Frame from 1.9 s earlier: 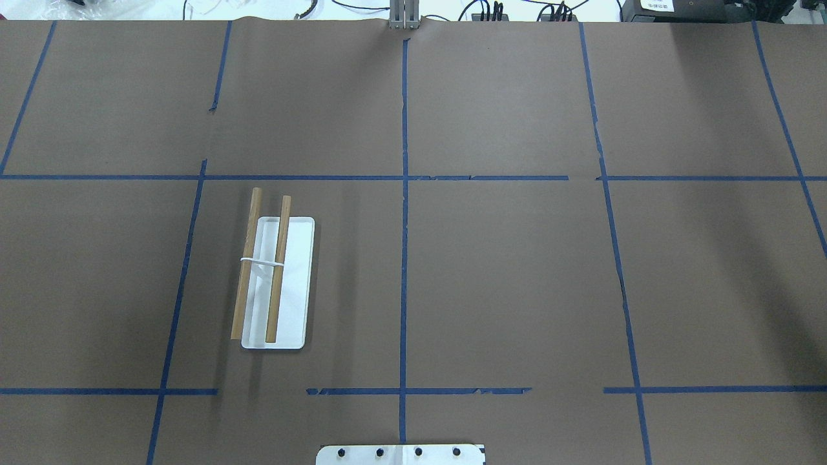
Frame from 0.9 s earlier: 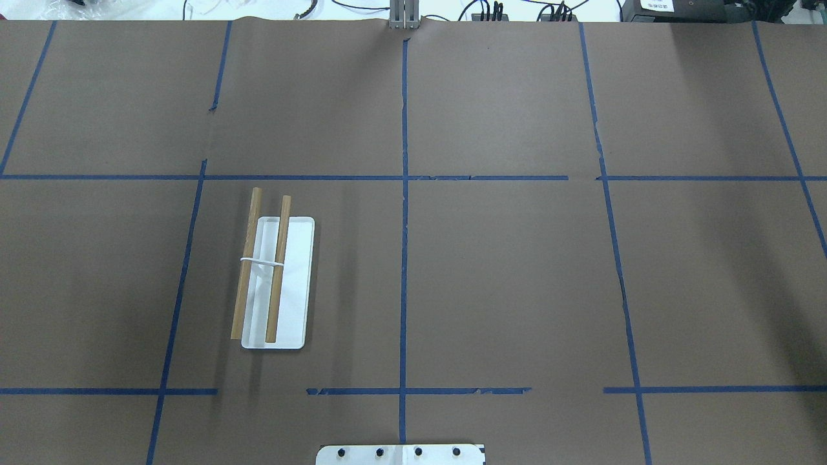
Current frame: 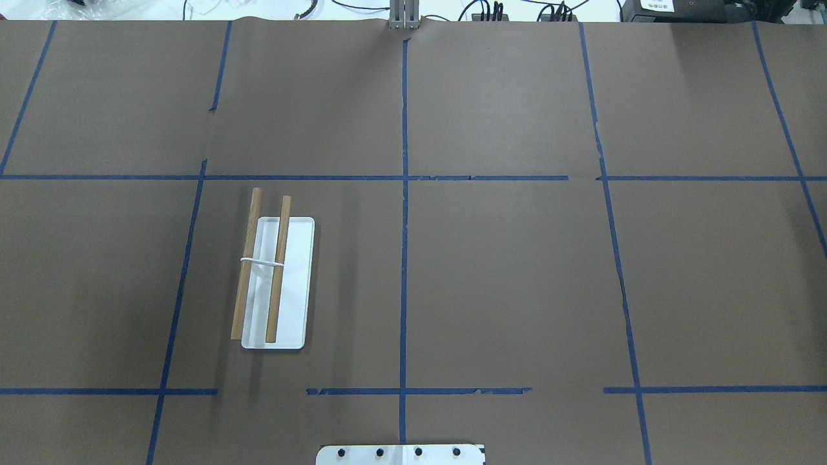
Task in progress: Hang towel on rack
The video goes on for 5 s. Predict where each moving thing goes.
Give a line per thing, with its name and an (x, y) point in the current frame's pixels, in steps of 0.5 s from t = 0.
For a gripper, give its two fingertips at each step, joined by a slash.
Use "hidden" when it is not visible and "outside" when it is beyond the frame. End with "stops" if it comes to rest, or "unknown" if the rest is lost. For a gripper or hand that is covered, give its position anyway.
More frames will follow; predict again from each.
purple towel: hidden hidden hidden hidden hidden hidden hidden (804, 173) (667, 182) (541, 205) (495, 216)
robot's left gripper: outside outside outside outside outside outside outside outside outside (127, 142)/(163, 127) (275, 179)/(319, 149)
robot's right gripper: outside outside outside outside outside outside outside outside (701, 153)/(703, 152) (548, 182)/(551, 181) (493, 203)/(495, 202)

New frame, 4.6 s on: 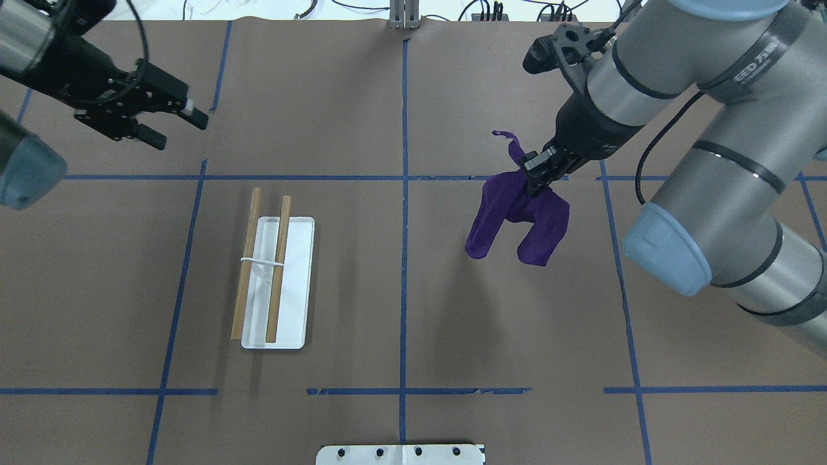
purple towel: (518, 212) (488, 218) (463, 224) (449, 229) (445, 234) (444, 237) (439, 238) (420, 242) (383, 248) (330, 246) (278, 244)
robot's left gripper: (168, 147)/(206, 129) (293, 183)/(337, 149) (343, 202)/(380, 156) (369, 210)/(405, 157) (394, 202)/(430, 151) (418, 196)/(446, 158) (437, 183)/(437, 182) (429, 186)/(430, 185) (338, 197)/(339, 196) (194, 199)/(195, 198) (129, 217)/(130, 216)
robot's right gripper: (531, 189)/(534, 188) (485, 204)/(488, 203) (466, 206)/(469, 205) (452, 214)/(455, 213) (447, 219)/(450, 217) (446, 221)/(448, 220) (446, 221)/(451, 218) (455, 230)/(494, 204) (552, 197)/(607, 179) (581, 185)/(636, 171) (589, 180)/(644, 167)

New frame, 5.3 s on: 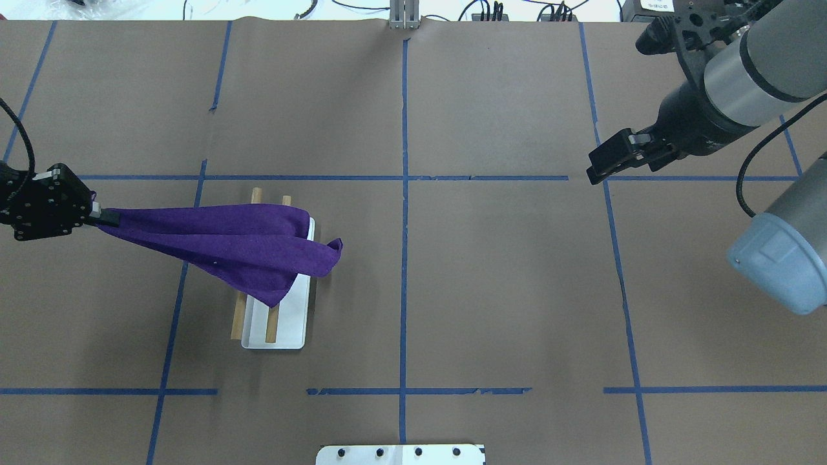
purple towel: (243, 243) (271, 248) stops
robot's left gripper: (119, 223)/(119, 222) (102, 238)/(114, 225) (48, 232)/(77, 204) outside outside outside outside outside outside outside outside
robot's right gripper: (593, 177)/(648, 165) (608, 175)/(662, 162) (691, 154)/(743, 136) (809, 149)/outside outside outside outside outside outside outside outside

